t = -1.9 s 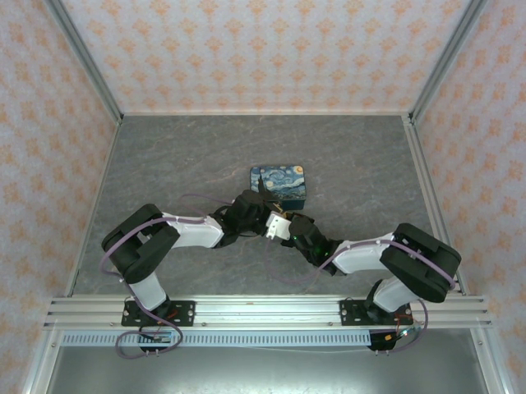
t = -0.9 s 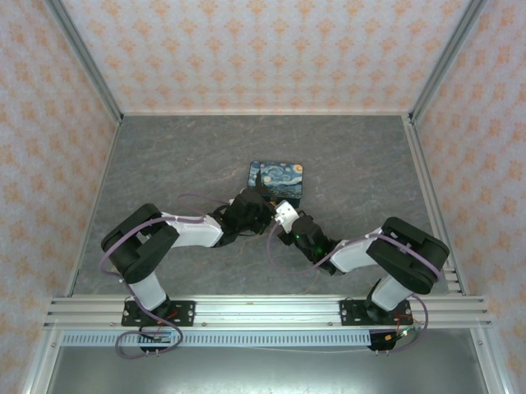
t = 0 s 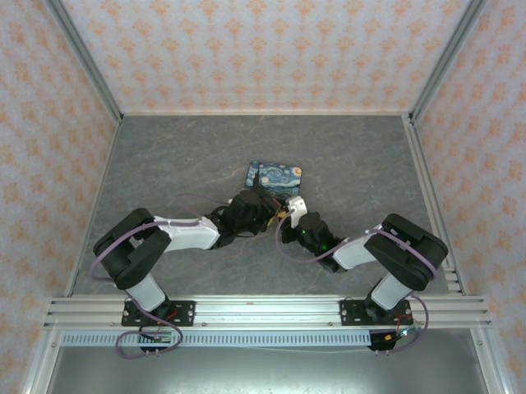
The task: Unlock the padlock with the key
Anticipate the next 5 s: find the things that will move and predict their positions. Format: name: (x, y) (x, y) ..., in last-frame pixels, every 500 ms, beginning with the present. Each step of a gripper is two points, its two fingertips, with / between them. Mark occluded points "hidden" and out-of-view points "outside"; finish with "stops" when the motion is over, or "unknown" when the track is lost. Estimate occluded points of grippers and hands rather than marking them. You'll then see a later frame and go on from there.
small teal padlock: hidden (275, 207) (275, 208) (273, 211) (272, 212) (271, 212) (270, 215) stops
small silver key: hidden hidden (278, 216) (273, 219) (272, 219) (271, 220) (269, 222) stops
robot's left gripper: (273, 216)/(278, 207) (256, 215)/(268, 203) (235, 209)/(253, 199) (232, 202)/(252, 191) (228, 191)/(249, 180) (237, 190)/(256, 182) (237, 198)/(256, 189) (240, 202)/(259, 193) stops
robot's right gripper: (281, 214)/(281, 214) (281, 215)/(281, 215) (281, 217)/(281, 217) (282, 219)/(287, 222) (288, 206)/(304, 214) (279, 214)/(297, 220) (270, 215)/(288, 217) (269, 213)/(283, 214) (268, 213)/(278, 214) (271, 214)/(277, 214) (276, 215)/(276, 215)

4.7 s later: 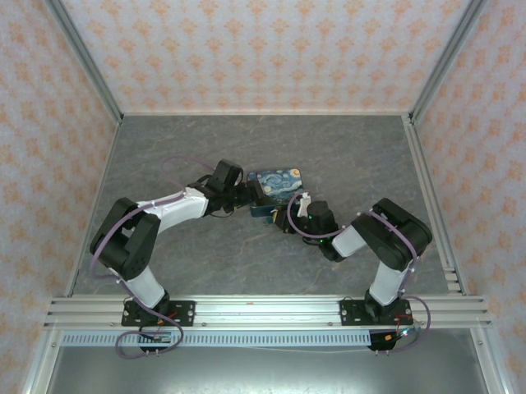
small teal padlock: (271, 218) (274, 218) (277, 216) (283, 215) (293, 221) (301, 239) (300, 256) (295, 257) stops
small silver key: (269, 225) (272, 225) (276, 223) (282, 221) (291, 228) (298, 246) (297, 263) (292, 265) stops
robot's left gripper: (240, 202)/(259, 193) (240, 202)/(258, 193) (239, 202)/(257, 193) (237, 203)/(256, 194) (228, 193)/(250, 183) (197, 185)/(222, 179) (184, 192)/(212, 189) (183, 194)/(212, 191) (183, 194)/(212, 191) (177, 193)/(208, 189) (162, 182)/(195, 180)
robot's right gripper: (274, 215)/(276, 215) (277, 214)/(277, 214) (282, 213)/(282, 213) (288, 208)/(288, 208) (302, 214)/(302, 214) (306, 238)/(306, 238) (303, 252)/(303, 252) (298, 253)/(298, 253) (292, 248)/(295, 249) (303, 225)/(314, 227) (340, 188)/(372, 194)

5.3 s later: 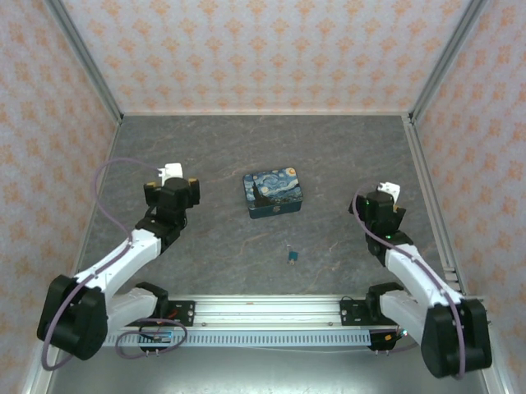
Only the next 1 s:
robot's right gripper: (362, 197)/(391, 206) (355, 184)/(384, 190) (354, 179)/(382, 185)

